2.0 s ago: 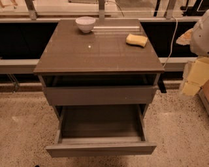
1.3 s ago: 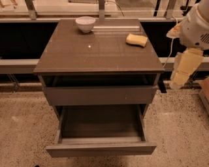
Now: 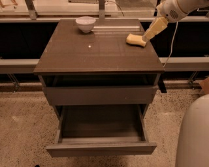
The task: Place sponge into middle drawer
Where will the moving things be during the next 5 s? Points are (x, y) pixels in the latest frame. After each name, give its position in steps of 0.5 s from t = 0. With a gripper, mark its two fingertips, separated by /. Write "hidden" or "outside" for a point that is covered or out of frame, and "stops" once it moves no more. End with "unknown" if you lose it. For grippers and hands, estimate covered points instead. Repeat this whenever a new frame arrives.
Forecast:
yellow sponge: (137, 40) (137, 40) (137, 40) (137, 40) (137, 40) (137, 40) (137, 40) (137, 39) (136, 37) (141, 30) (140, 38)
robot gripper: (144, 40)/(143, 37) (137, 34)/(137, 31) (134, 34)/(134, 31) (134, 37)/(133, 35) (132, 40)/(132, 36) (131, 41)/(131, 37) (130, 44)/(132, 38) (133, 43)/(135, 37) (133, 41)/(135, 35) (137, 36)/(141, 27) (137, 44)/(140, 34)

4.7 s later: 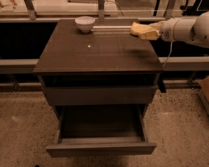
yellow sponge: (142, 30) (138, 41) (137, 46) (132, 52) (126, 70) (121, 89) (120, 95) (117, 98) (113, 107) (112, 115) (112, 121)
robot gripper: (139, 36)/(142, 27) (135, 48)/(139, 37) (134, 53)/(138, 41) (128, 59)/(133, 46) (123, 77)/(129, 64) (119, 96)/(125, 82) (118, 102)/(123, 88) (115, 105)/(121, 91) (111, 113)/(116, 100) (110, 122)/(115, 108) (111, 127)/(115, 114)

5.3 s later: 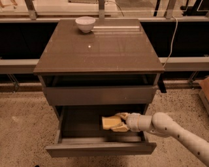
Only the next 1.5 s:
yellow sponge: (112, 123) (109, 123) (107, 123) (106, 123)
robot gripper: (111, 129)/(115, 115) (108, 129)/(112, 116) (106, 129)/(110, 116) (105, 129)/(109, 116)

